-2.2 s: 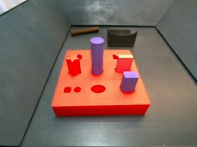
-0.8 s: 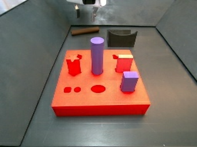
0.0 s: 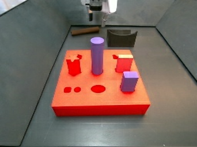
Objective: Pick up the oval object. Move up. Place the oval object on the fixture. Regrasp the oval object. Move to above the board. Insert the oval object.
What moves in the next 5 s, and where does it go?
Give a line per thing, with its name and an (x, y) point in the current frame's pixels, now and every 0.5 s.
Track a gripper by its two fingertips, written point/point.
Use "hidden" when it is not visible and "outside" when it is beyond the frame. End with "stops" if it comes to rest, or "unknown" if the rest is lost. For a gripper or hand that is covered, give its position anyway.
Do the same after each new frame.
brown oval peg: (85, 31) (85, 31) (85, 31) (85, 31) (85, 31) (85, 31) (85, 30) (85, 27) (85, 19) (83, 10) (81, 0)
gripper: (103, 26)/(92, 22) (103, 26)/(93, 21) (102, 30)/(93, 25) (100, 34)/(92, 28) (99, 35)/(91, 29) (97, 34)/(93, 31) (97, 32)/(93, 30) (96, 28)/(93, 26) (97, 20)/(93, 18) (97, 10)/(93, 9) outside

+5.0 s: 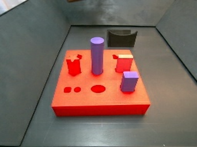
brown oval peg: (81, 0) (91, 3) (102, 6) (110, 6) (116, 2) (118, 0) (123, 1) (123, 13) (123, 27) (123, 31) (122, 33)
gripper: outside outside (115, 5)/(105, 4) (116, 5)/(106, 5) (119, 3)/(110, 3) (124, 2)/(115, 2) (127, 5)/(118, 4) (125, 22)/(117, 22) (125, 34)/(117, 34) (130, 37)/(113, 37) (132, 26)/(114, 26)

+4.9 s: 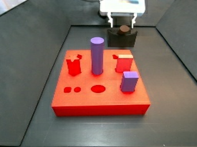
gripper: (132, 29)/(114, 29) (133, 17)/(114, 16) (123, 17)/(104, 16) (112, 18)/(93, 17) (107, 27)/(88, 24) (105, 34)/(88, 27) (103, 36)/(91, 24) (102, 36)/(95, 21) (99, 36)/(98, 16) (96, 35)/(98, 15) (96, 35)/(98, 15)

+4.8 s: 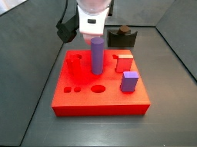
brown oval peg: (122, 33) (122, 33) hidden hidden hidden hidden (122, 19) (121, 6) (115, 0) (102, 0) (90, 1)
gripper: (96, 36)/(98, 15) (97, 35)/(97, 15) (105, 35)/(106, 15) (113, 35)/(113, 15) (119, 36)/(120, 16) (124, 32)/(124, 20) (125, 18)/(126, 9) outside outside outside outside

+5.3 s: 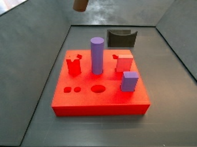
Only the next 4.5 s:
brown oval peg: (82, 1) (88, 2) (94, 4) (96, 11) (98, 20) (99, 29) (98, 44) (97, 60) (100, 67) (103, 73)
gripper: outside outside outside outside outside (111, 9)/(96, 3) (103, 43)/(95, 35) (101, 54)/(97, 44) (102, 55)/(99, 45) (108, 70)/(106, 58)

